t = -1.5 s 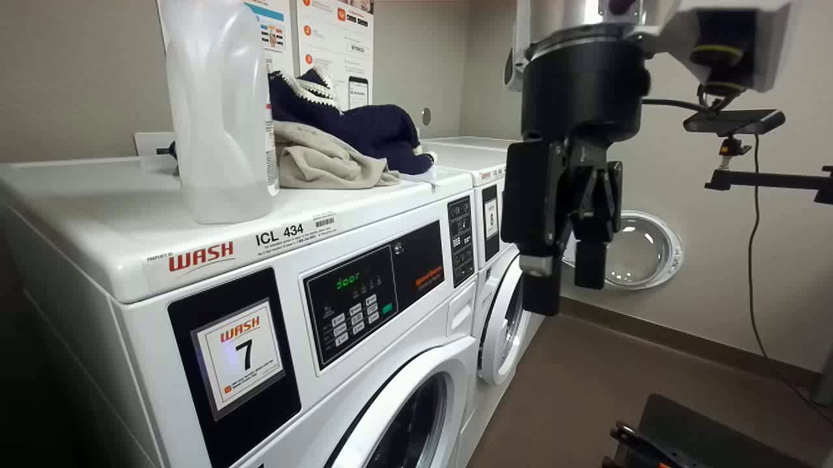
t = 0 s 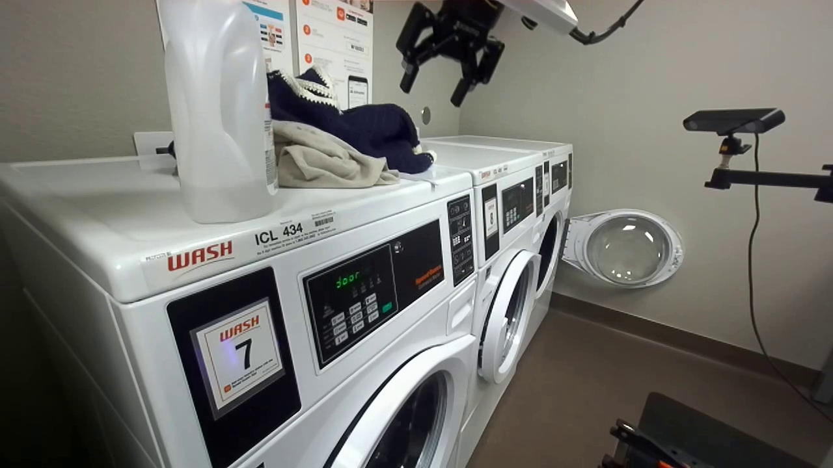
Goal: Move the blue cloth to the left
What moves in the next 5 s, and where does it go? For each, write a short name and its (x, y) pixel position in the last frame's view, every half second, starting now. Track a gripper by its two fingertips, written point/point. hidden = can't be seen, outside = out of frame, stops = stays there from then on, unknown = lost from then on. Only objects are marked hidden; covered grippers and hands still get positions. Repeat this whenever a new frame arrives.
dark blue knitted cloth: (341, 126) (341, 126) (341, 126) (341, 126) (341, 126) (342, 127) (342, 128) (343, 122) (346, 101) (326, 88) (306, 79)
black two-finger gripper: (405, 91)/(456, 105) (392, 86)/(441, 99) (378, 80)/(426, 94) (368, 87)/(413, 100) (366, 112)/(405, 124) (373, 117)/(401, 126) (381, 123)/(397, 129) (379, 99)/(388, 103) (362, 18)/(370, 22) outside outside

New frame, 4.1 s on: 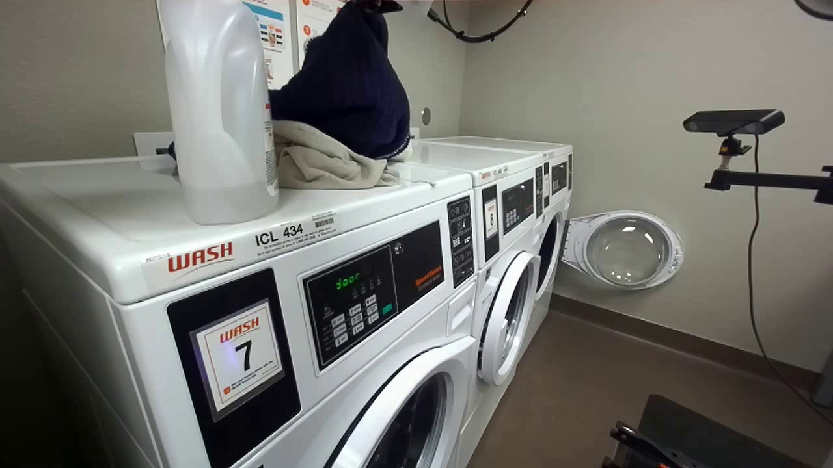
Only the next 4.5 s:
dark blue knitted cloth: (341, 95) (321, 86) (301, 77) (254, 75) (209, 82) (182, 101) (170, 129) (161, 147) stops

